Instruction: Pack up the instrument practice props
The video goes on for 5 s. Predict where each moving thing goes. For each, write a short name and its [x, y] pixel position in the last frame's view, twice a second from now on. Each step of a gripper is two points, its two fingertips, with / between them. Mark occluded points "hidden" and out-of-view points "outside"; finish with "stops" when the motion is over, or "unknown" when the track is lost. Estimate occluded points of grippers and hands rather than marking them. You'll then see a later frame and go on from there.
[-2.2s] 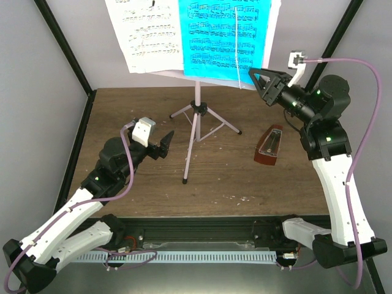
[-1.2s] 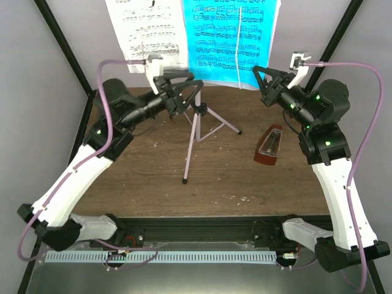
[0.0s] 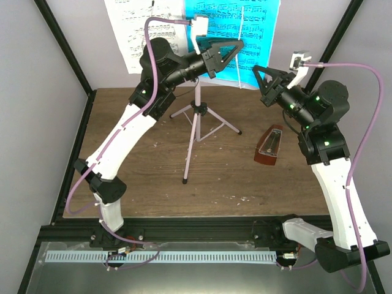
blue sheet of music: [230, 38] [270, 41] [312, 45] [300, 79] [255, 130] [228, 162] [224, 171] [224, 171] [220, 170] [216, 170] [216, 170]
robot's left gripper: [239, 42]/[239, 42] [241, 44]/[241, 44] [233, 45]/[242, 56] [212, 90]/[217, 106] [208, 139]/[212, 147] [180, 146]/[193, 153] [177, 147]/[192, 153] [158, 143]/[176, 147] [138, 128]/[157, 128] [120, 103]/[142, 105] [118, 104]/[140, 107]
robot's right gripper: [255, 68]/[255, 68] [269, 71]/[269, 71] [321, 94]/[321, 94] [288, 122]/[288, 122] [246, 154]/[246, 154] [238, 177]/[238, 177] [235, 187]/[237, 188] [237, 175]/[249, 182] [248, 160]/[261, 166] [207, 162]/[217, 157] [169, 127]/[178, 113]

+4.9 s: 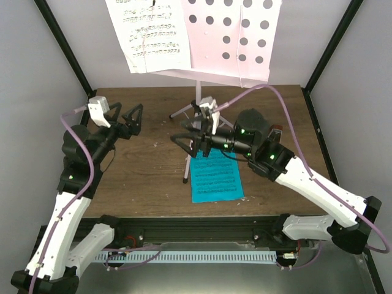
robot's left gripper: [120, 103]/[141, 105] [115, 110]/[138, 113] [117, 112]/[139, 116] [117, 113]/[139, 117] [117, 113]/[140, 118] [124, 83]/[146, 90] [131, 37]/[151, 41] [132, 21]/[149, 27] [140, 23]/[152, 27] [146, 24]/[154, 27] [150, 25]/[150, 25]
robot's right gripper: [171, 138]/[180, 124] [161, 69]/[182, 59] [167, 68]/[191, 63] [174, 65]/[197, 61] [171, 65]/[190, 62] [173, 61]/[180, 60] [175, 62]/[175, 62] [175, 64]/[175, 64] [176, 65]/[176, 65] stops

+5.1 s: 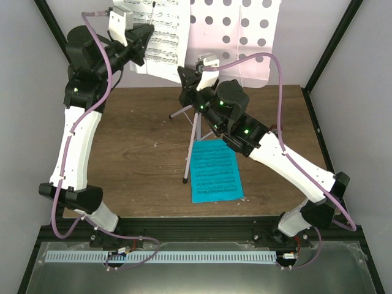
white sheet of music: [155, 37] [175, 42] [204, 60] [199, 119] [197, 172] [202, 170] [209, 167] [217, 162] [224, 156] [224, 161] [223, 169]
robot's left gripper: [150, 27]/[150, 27] [150, 27]/[150, 28] [136, 30]/[157, 41] [138, 79]/[155, 89] [138, 110]/[157, 116] [136, 111]/[155, 118] [136, 112]/[155, 118] [136, 112]/[155, 118] [141, 114]/[159, 120] [182, 134]/[193, 142] [187, 139]/[199, 145]
robot's right gripper: [179, 68]/[179, 68] [197, 71]/[197, 71] [238, 91]/[238, 91] [227, 151]/[227, 151] [227, 190]/[227, 190] [231, 188]/[231, 188] [238, 185]/[238, 185] [244, 186]/[244, 186] [244, 179]/[244, 179] [241, 186]/[241, 186] [228, 182]/[245, 189]

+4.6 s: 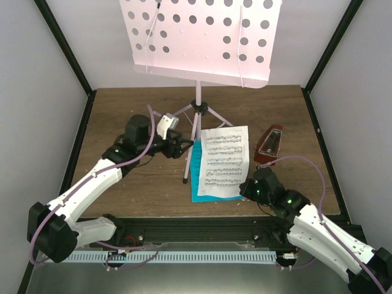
white sheet of music: [224, 162] [222, 170] [222, 170] [223, 174] [223, 178] stops
pink music stand: [200, 64] [200, 64] [200, 64] [196, 68] [193, 72] [191, 73] [191, 73] [191, 73] [190, 73] [192, 70] [196, 67]
robot's left gripper: [182, 134]/[193, 142] [187, 139]/[199, 145] [192, 126]/[202, 130] [198, 126]/[200, 127] [189, 136]/[194, 139] [172, 116]/[189, 124] [140, 120]/[161, 125] [141, 123]/[162, 128] [142, 123]/[163, 129] stops
robot's right gripper: [241, 186]/[241, 186] [228, 182]/[245, 189] [223, 169]/[236, 175] [221, 171]/[235, 177] [217, 169]/[228, 174] [210, 152]/[222, 155] [199, 127]/[209, 129] [197, 122]/[202, 123] [196, 118]/[197, 119] [195, 118]/[197, 117] [200, 115]/[202, 112]

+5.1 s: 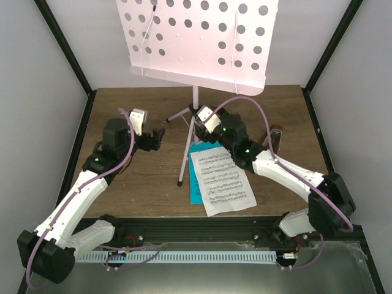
robot's right gripper: [195, 124]/[211, 108] [208, 135]/[228, 129] [207, 123]/[221, 131] [205, 111]/[210, 123] [201, 109]/[204, 118] [201, 112]/[203, 116] [201, 107]/[204, 118] [203, 110]/[204, 119] [201, 112]/[201, 118] [201, 115]/[201, 117] [204, 114]/[204, 115]

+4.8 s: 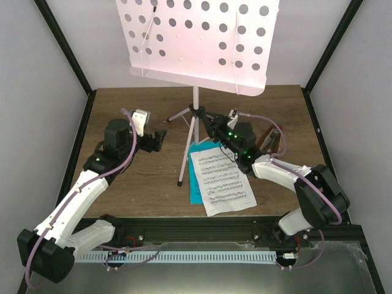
pink music stand: [197, 68] [194, 69] [194, 70] [197, 72] [201, 72] stops
robot's left gripper: [146, 124]/[166, 131] [146, 124]/[167, 131] [147, 124]/[167, 132] [147, 125]/[168, 132] [148, 125]/[169, 133] [149, 126]/[170, 133] [150, 126]/[170, 134] [170, 132]/[182, 140] [187, 132]/[194, 136] [191, 135]/[197, 138] [193, 135]/[198, 138]
robot's right gripper: [203, 112]/[204, 117] [202, 114]/[203, 115] [199, 116]/[200, 116] [203, 119]/[204, 118] [207, 118]/[210, 113] [219, 138]/[238, 122] [243, 115]/[264, 104] [225, 93]/[230, 83] [204, 83]/[204, 74] [197, 86]/[197, 78] [194, 84]/[193, 79]

